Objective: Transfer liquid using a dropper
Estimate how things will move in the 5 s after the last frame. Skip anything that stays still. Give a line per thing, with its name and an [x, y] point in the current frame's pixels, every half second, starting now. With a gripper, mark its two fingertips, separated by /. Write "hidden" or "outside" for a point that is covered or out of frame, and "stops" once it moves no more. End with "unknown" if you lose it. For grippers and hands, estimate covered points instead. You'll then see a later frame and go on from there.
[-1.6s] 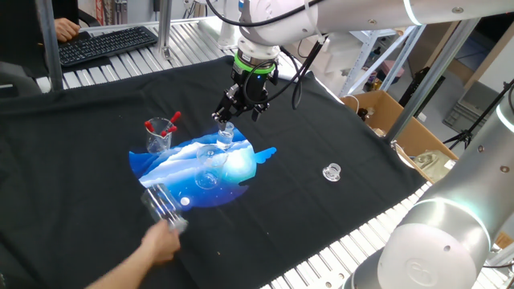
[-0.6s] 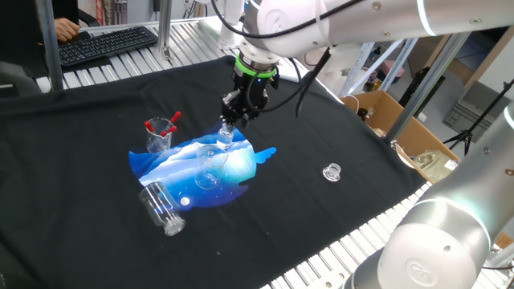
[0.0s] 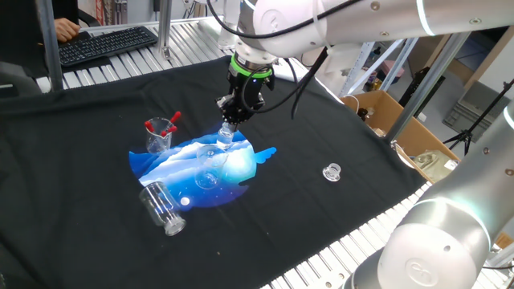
gripper: [232, 129]/[232, 129] [224, 133]/[224, 133] [209, 139]/[209, 139] [194, 137]/[194, 137] [185, 133]/[186, 133] [178, 131]/[180, 131] [176, 132]/[184, 132] [179, 131]/[179, 131] [180, 131]/[180, 131] [179, 131]/[179, 131] [166, 131]/[169, 131]

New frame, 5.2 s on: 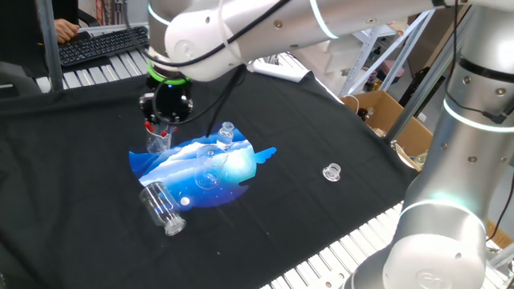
glass dropper with red bulb: [161, 140] [161, 140] [161, 140] [161, 140] [161, 140] [161, 140] [161, 140] [161, 140] [161, 140] [161, 136] [165, 130]
gripper: [157, 130]/[165, 131] [154, 131]/[162, 132] [155, 131]/[163, 131] [157, 130]/[165, 130] [157, 132]/[164, 132] [158, 132]/[165, 132] [158, 132]/[166, 132] [161, 133]/[163, 133] [161, 133]/[162, 133] [163, 126]/[163, 126] [165, 119]/[166, 119]

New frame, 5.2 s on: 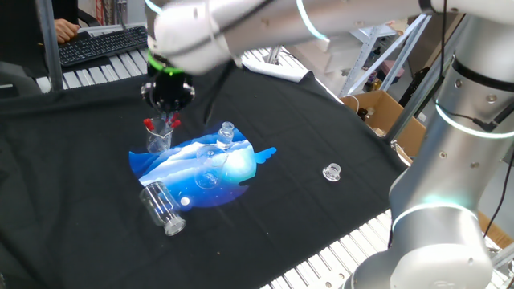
glass dropper with red bulb: [166, 128] [170, 119] [174, 112] [178, 103] [184, 98] [196, 95] [201, 91] stops
gripper: [166, 118]/[166, 118] [170, 110]/[171, 110] [171, 98]/[172, 98] [178, 89]/[178, 89] [184, 82]/[185, 82] [198, 81]/[198, 81] [202, 74]/[203, 74] stops

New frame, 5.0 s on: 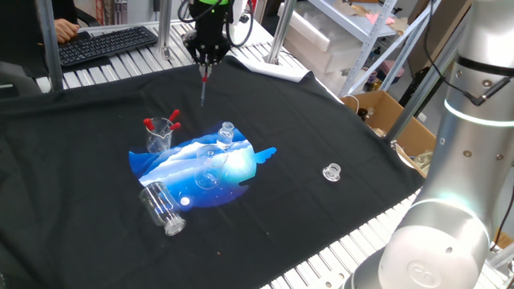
glass dropper with red bulb: [204, 90] [214, 89] [221, 94] [228, 98] [233, 103] [231, 108] [230, 111] [230, 114] [229, 119] [229, 122] [228, 124]
gripper: [204, 75]/[205, 75] [214, 73]/[215, 73] [237, 76]/[238, 76] [238, 80]/[239, 80] [237, 86]/[238, 86] [235, 91]/[236, 91] [235, 95]/[235, 95] [234, 97]/[234, 97] [233, 103]/[233, 103] [232, 107]/[233, 107] [232, 109]/[232, 109]

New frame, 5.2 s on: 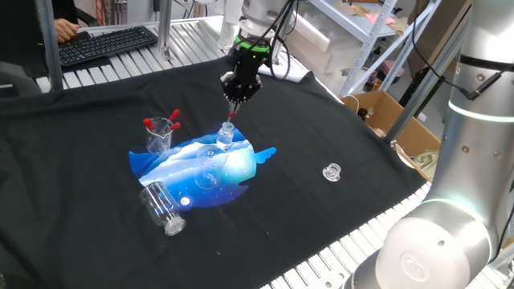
gripper: [232, 111]/[232, 111] [232, 113]/[232, 113] [232, 113]/[232, 113] [232, 113]/[232, 113] [231, 112]/[231, 112] [230, 112]/[231, 112] [227, 112]/[233, 112] [229, 112]/[235, 112] [234, 114]/[240, 113] [241, 119]/[243, 119] [243, 123]/[243, 123]

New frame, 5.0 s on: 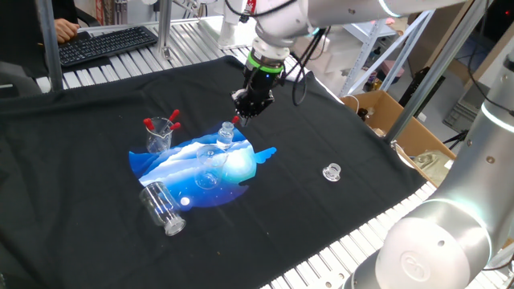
gripper: [243, 124]/[243, 124] [240, 123]/[240, 123] [234, 116]/[234, 116] [237, 122]/[237, 122] [239, 125]/[239, 125] [235, 124]/[235, 124] [232, 120]/[232, 120] [227, 114]/[227, 114] [225, 109]/[225, 109] [228, 109]/[228, 109] [230, 112]/[230, 112]

